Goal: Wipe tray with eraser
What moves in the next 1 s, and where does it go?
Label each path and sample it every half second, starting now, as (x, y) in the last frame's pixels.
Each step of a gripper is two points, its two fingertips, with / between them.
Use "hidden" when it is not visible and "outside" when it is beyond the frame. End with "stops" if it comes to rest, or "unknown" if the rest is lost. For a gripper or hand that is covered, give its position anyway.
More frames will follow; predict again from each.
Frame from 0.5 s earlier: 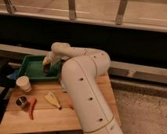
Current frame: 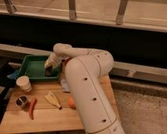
black eraser: (48, 71) (52, 67) (46, 69)
robot gripper: (45, 68)/(52, 69) (49, 64)/(55, 64) (43, 65)/(49, 66)

